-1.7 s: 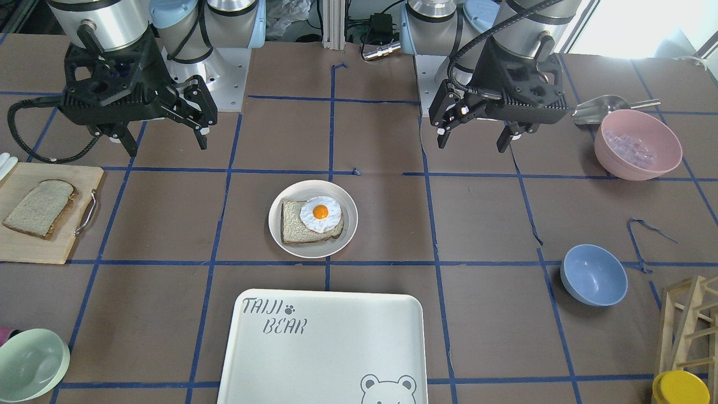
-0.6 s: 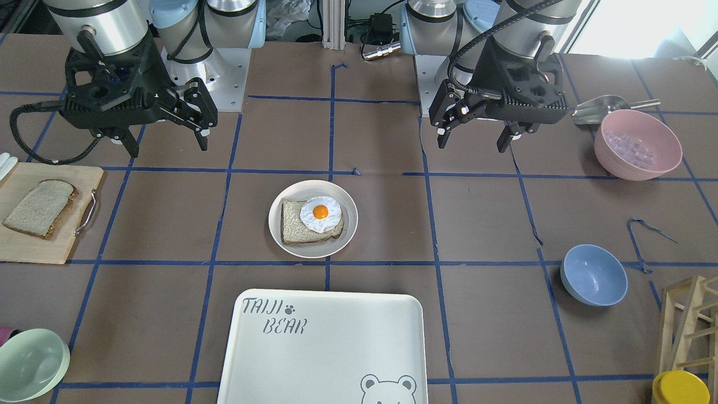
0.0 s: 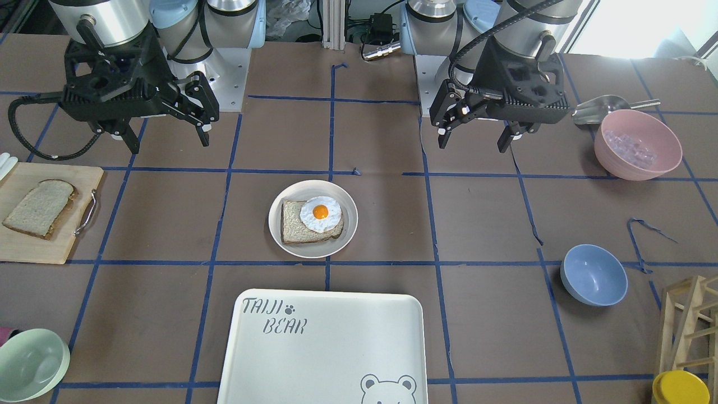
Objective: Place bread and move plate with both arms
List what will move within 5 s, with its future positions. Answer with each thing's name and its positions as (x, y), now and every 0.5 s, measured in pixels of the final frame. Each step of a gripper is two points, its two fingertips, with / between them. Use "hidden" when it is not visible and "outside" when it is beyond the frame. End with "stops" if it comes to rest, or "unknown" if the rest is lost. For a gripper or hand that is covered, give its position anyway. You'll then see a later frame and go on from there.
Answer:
robot's right gripper: (204, 143)/(141, 149) (204, 144)/(141, 150) (205, 142)/(143, 147) (203, 139)/(142, 144) (147, 154)/(84, 151) (73, 175)/(21, 160) (71, 204)/(28, 189) (74, 214)/(33, 200) stops

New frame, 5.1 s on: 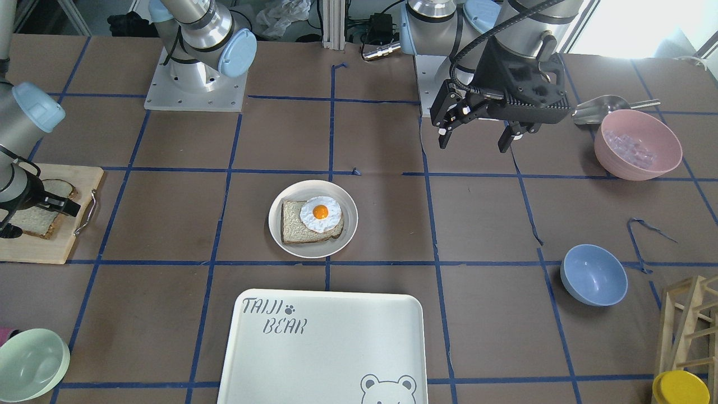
plain bread slice: (40, 208) (37, 204) (34, 200) (44, 197) (131, 201) (217, 206) (281, 210) (286, 214) (292, 219) (298, 220) (303, 222)
robot's right gripper: (69, 210)/(40, 203) (59, 206)/(49, 204) (47, 199)/(42, 198) (33, 191)/(28, 190) (73, 195)/(68, 194) (231, 185)/(226, 184) (284, 185)/(280, 185) (290, 196)/(286, 195) (290, 197)/(286, 197) (294, 201)/(290, 200) (306, 205)/(288, 202)

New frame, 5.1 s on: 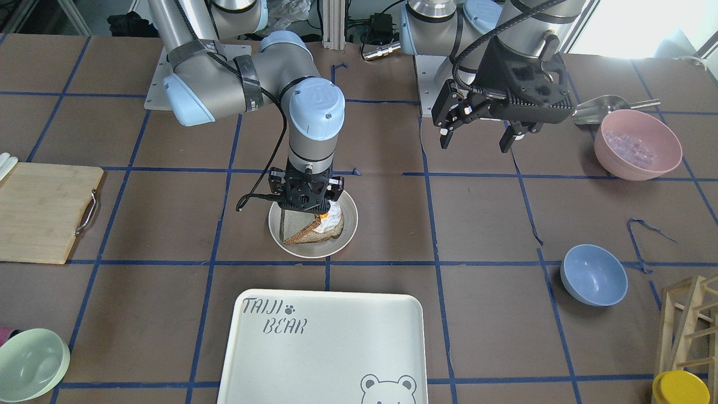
plain bread slice: (305, 222) (307, 219) (310, 215) (310, 215) (310, 215) (310, 216) (313, 217) (316, 218) (313, 224) (311, 248) (317, 294)
round white plate: (313, 219) (313, 219) (313, 219) (313, 219) (313, 219) (313, 219) (315, 220) (318, 221) (315, 226) (315, 250) (321, 297)
bread slice with fried egg: (312, 221) (312, 221) (312, 221) (312, 221) (312, 221) (312, 221) (314, 222) (317, 223) (314, 228) (313, 253) (319, 300)
robot's left gripper: (499, 148)/(445, 145) (499, 147)/(445, 144) (473, 155)/(426, 159) (418, 166)/(380, 179) (381, 185)/(349, 196) (373, 191)/(345, 202) (368, 197)/(347, 206) (359, 203)/(353, 205) (357, 206)/(355, 207) (356, 215)/(355, 216) (373, 258)/(371, 259)
robot's right gripper: (315, 203)/(289, 199) (332, 205)/(288, 199) (263, 201)/(209, 199) (201, 137)/(136, 143) (202, 134)/(139, 141) (197, 145)/(133, 152) stops

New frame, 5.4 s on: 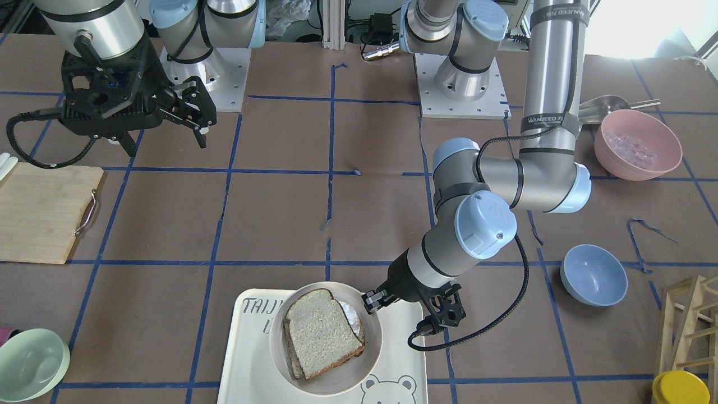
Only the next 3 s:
plain bread slice: (322, 333) (323, 342) (324, 349) stops
round white plate: (326, 338) (327, 346) (327, 351) stops
bread slice with fried egg: (324, 340) (326, 348) (326, 354) stops
robot's left gripper: (371, 306)/(370, 307) (370, 321)/(369, 322) (387, 318)/(371, 326) (409, 260)/(369, 274) (446, 167)/(398, 172) (481, 139)/(429, 141) (486, 139)/(432, 138)

